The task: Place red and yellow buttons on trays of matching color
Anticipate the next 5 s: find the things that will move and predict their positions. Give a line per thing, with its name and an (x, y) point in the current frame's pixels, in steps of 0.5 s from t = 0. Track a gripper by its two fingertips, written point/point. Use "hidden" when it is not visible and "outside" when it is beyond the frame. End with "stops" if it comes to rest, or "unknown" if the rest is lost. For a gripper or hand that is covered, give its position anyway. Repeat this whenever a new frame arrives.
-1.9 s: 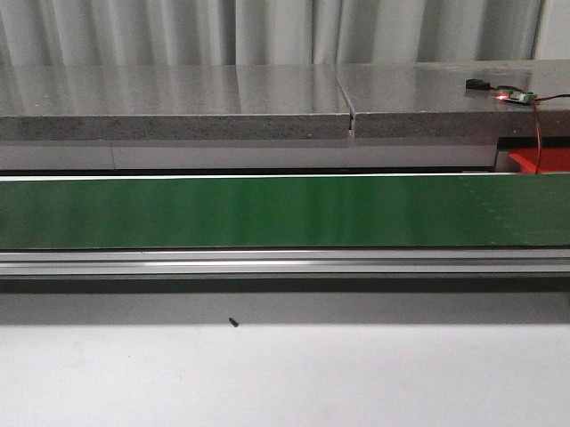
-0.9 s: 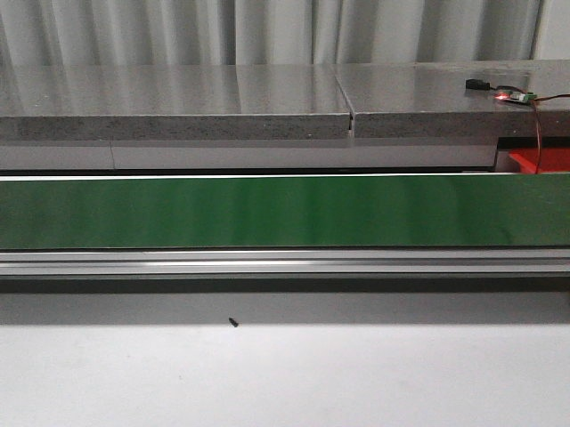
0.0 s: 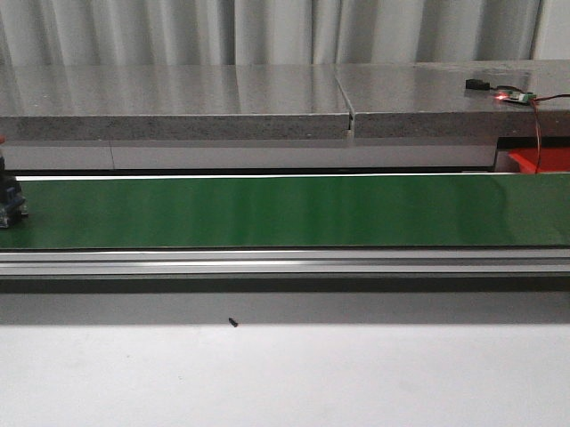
red mushroom push button: (1, 181) (31, 181) (61, 180) (91, 180) (130, 179) (168, 179) (201, 179) (236, 178) (270, 178) (304, 178) (337, 177)

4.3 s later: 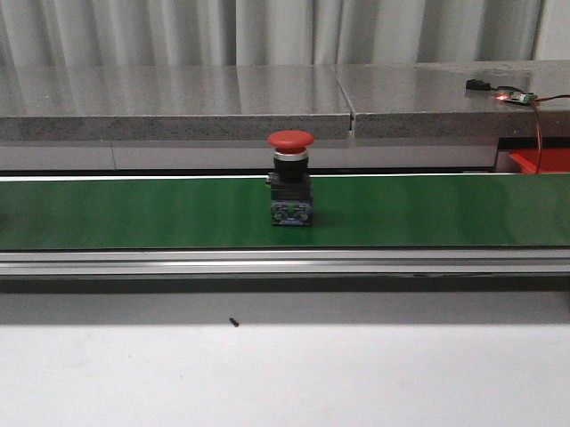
red mushroom push button: (291, 178) (324, 177) (357, 177) (394, 176) (425, 176) (456, 166) (468, 130) hidden hidden hidden hidden
yellow mushroom push button: hidden hidden (18, 183) (50, 182) (82, 182) (116, 181) (148, 181) (179, 181) (214, 181) (245, 181) (280, 180)
robot's right gripper: outside outside outside (527, 77)/outside (431, 143)/(486, 134) (425, 161)/(455, 155) (468, 93)/(500, 88) outside outside outside (566, 153)/outside

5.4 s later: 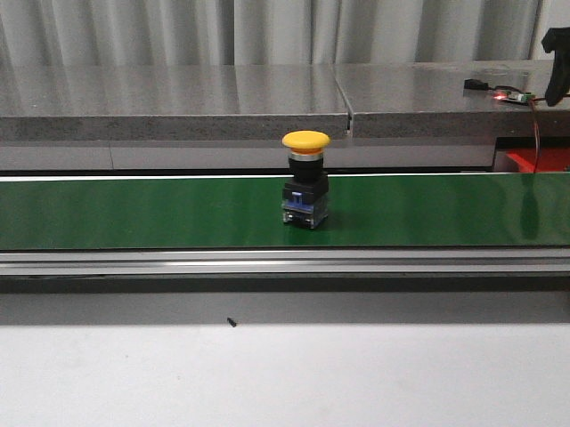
yellow mushroom push button: (305, 180) (341, 180) (371, 179) (406, 179) (441, 178) (451, 157) (568, 133) hidden hidden hidden hidden
robot's right gripper: (566, 100)/outside (539, 51)/outside (531, 75)/outside (492, 150)/(540, 148) (433, 165)/(482, 157) (435, 157)/(464, 154) outside outside stops

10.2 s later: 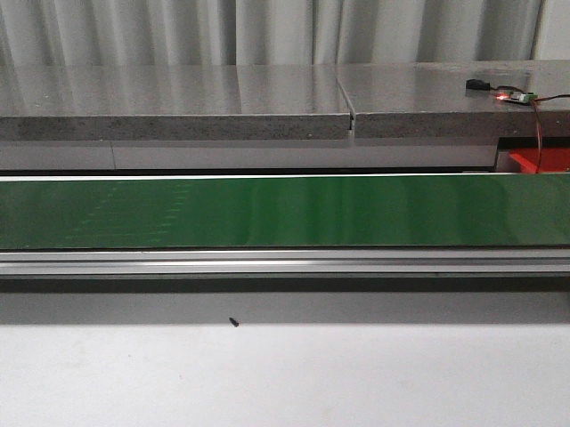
yellow mushroom push button: hidden hidden hidden hidden hidden hidden (0, 184) (5, 183) (31, 182) (62, 181) (91, 181)

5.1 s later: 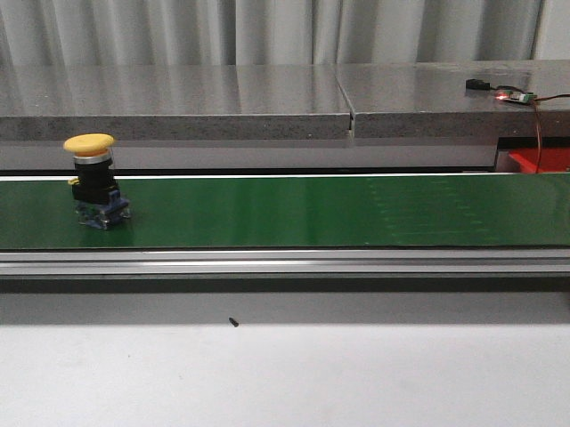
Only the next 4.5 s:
yellow mushroom push button: (96, 181) (127, 181) (156, 181) (186, 181) (215, 181) (246, 180) (277, 180) (305, 180) (319, 166) (533, 52)
red mushroom push button: hidden hidden hidden hidden (0, 181) (12, 180) (32, 180) (61, 179) (84, 178) (110, 179)
robot's right gripper: outside outside outside outside outside (468, 60)/(528, 55) (331, 151)/(382, 133) (284, 161)/(336, 149) (298, 156)/(325, 150) (514, 22)/(546, 25)

